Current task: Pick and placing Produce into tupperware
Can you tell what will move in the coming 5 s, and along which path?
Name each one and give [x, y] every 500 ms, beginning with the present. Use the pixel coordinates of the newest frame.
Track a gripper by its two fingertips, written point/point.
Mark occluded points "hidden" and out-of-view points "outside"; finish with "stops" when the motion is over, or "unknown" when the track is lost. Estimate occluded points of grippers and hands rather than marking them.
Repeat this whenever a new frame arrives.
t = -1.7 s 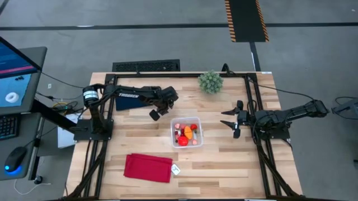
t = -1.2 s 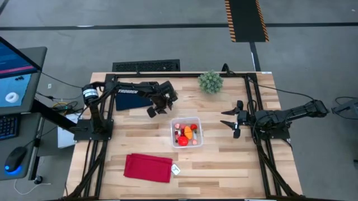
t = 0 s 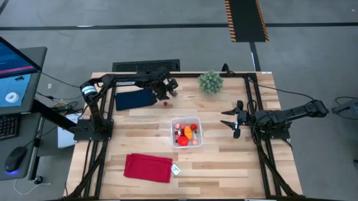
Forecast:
robot's left gripper: [170, 98]/[174, 96] [165, 95]/[169, 97] [171, 95]/[172, 100] [174, 95]/[174, 100] [174, 95]/[174, 101] [174, 92]/[174, 97] [177, 90]/[177, 96] [177, 94]/[177, 99] [176, 92]/[177, 97] [174, 82]/[177, 86] [173, 83]/[177, 85]

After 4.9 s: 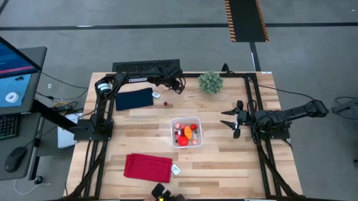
robot's left gripper: [174, 82]/[177, 85] [173, 84]/[176, 87] [173, 86]/[176, 88] [174, 86]/[178, 88] [173, 86]/[177, 88] [174, 88]/[174, 88] [175, 89]/[177, 90] [174, 85]/[179, 87] [174, 86]/[174, 86] [171, 88]/[171, 88] [173, 91]/[173, 91]

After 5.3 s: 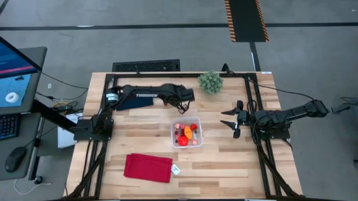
robot's left gripper: [175, 99]/[175, 99] [179, 114]/[179, 114] [179, 131]/[179, 131] [177, 133]/[177, 133] [179, 133]/[181, 134] [175, 125]/[178, 128] [171, 117]/[175, 118] [176, 112]/[181, 113] [184, 113]/[188, 111] [182, 101]/[184, 98] [169, 96]/[171, 93]

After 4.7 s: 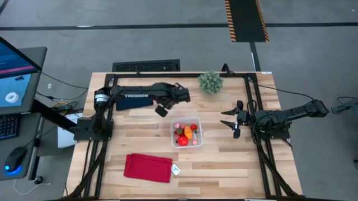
robot's left gripper: [172, 101]/[174, 98] [171, 102]/[173, 98] [169, 106]/[171, 102] [167, 107]/[169, 104] [168, 108]/[170, 105] [170, 108]/[171, 105] [172, 104]/[172, 104] [179, 103]/[179, 103] [182, 103]/[182, 103] [173, 106]/[174, 104] [174, 110]/[177, 105]

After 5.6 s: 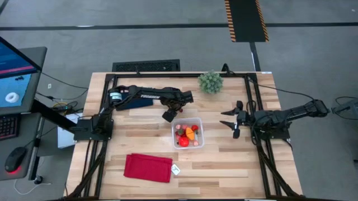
dark red cherry: [181, 111] [181, 111] [183, 110] [186, 105] hidden hidden hidden hidden [185, 129] hidden hidden
robot's left gripper: [177, 113]/[180, 109] [177, 112]/[178, 110] [178, 107]/[178, 107] [183, 104]/[183, 104] [180, 112]/[180, 112] [179, 124]/[180, 124] [182, 121]/[185, 121] [190, 119]/[193, 121] [182, 114]/[186, 116] [196, 109]/[201, 111] [239, 140]/[239, 146]

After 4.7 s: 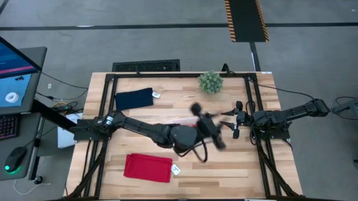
robot's left gripper: [219, 109]/[223, 114] [238, 147]/[237, 152] [212, 131]/[212, 136] [183, 96]/[184, 99] [160, 96]/[161, 99] [149, 101]/[150, 104] [145, 104]/[145, 107] [142, 118]/[141, 122] [139, 114]/[139, 118] stops

